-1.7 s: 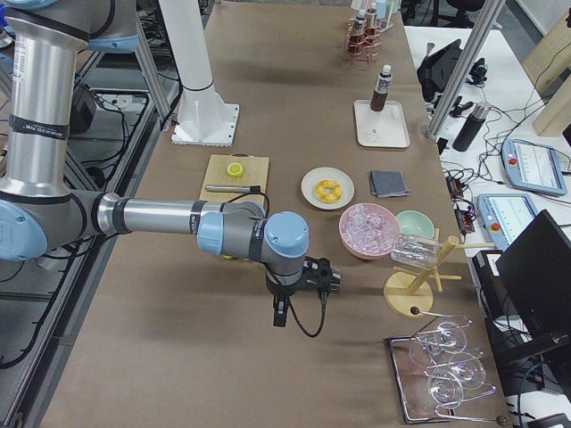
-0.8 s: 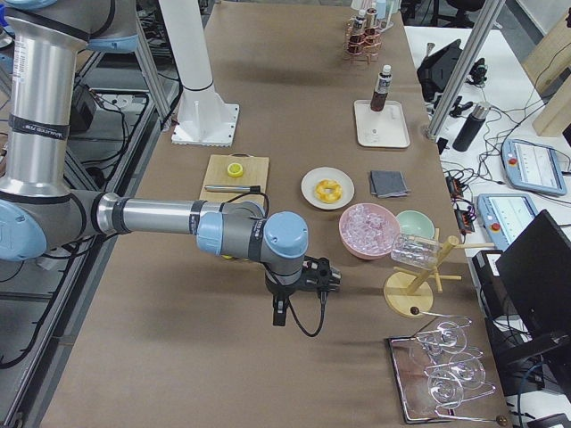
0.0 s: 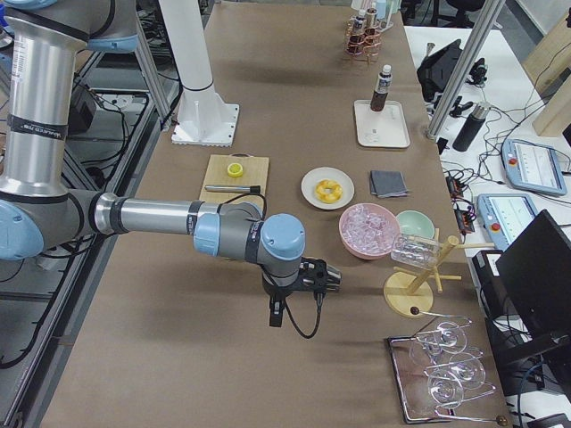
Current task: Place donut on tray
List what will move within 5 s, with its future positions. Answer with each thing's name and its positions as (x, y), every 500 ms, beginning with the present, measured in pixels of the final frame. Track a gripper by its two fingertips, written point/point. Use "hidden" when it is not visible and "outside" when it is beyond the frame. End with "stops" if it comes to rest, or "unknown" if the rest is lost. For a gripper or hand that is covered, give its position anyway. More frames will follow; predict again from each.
black robot gripper: (272, 325)/(279, 325) (272, 326)/(279, 326) (271, 326)/(279, 326) (271, 326)/(278, 326) (271, 326)/(278, 326) (275, 321)/(282, 321) (293, 294)/(300, 294) (310, 267)/(318, 267) (314, 244)/(321, 245) (315, 212)/(320, 214) (311, 204)/(317, 207)

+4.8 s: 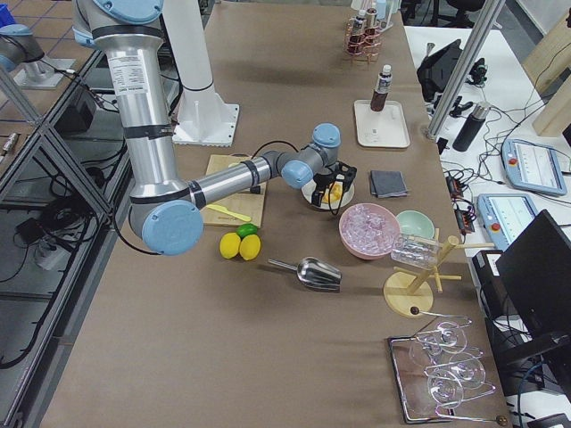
white round plate: (327, 188) (327, 188) (329, 186) (338, 170) (348, 154) (357, 142) (365, 134) (374, 127) (378, 124) stops
yellow donut: (328, 191) (328, 191) (330, 189) (339, 173) (349, 157) (358, 145) (367, 137) (375, 129) (380, 126) stops
black robot gripper: (313, 204)/(319, 206) (308, 205)/(314, 207) (306, 203)/(312, 206) (316, 186)/(322, 189) (327, 169)/(333, 171) (337, 155)/(342, 156) (345, 144)/(350, 146) (353, 133)/(358, 135) (357, 127)/(362, 130) (358, 125)/(364, 130) (353, 130)/(359, 134)

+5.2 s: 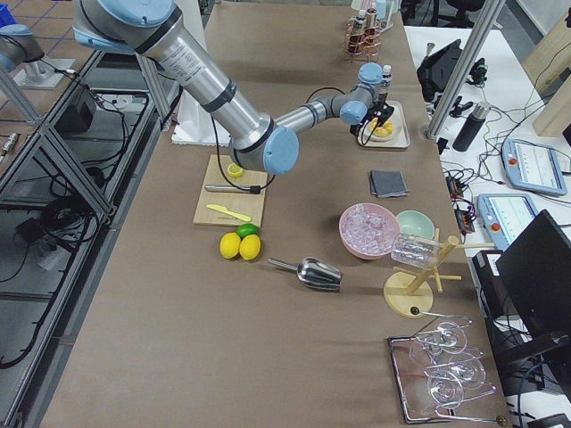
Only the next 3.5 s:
black robot gripper: (351, 133)/(356, 136) (329, 179)/(334, 181) (307, 226)/(313, 227) (294, 262)/(300, 263) (283, 296)/(289, 297) (276, 318)/(283, 318) (275, 324)/(282, 324) (275, 328)/(282, 328)

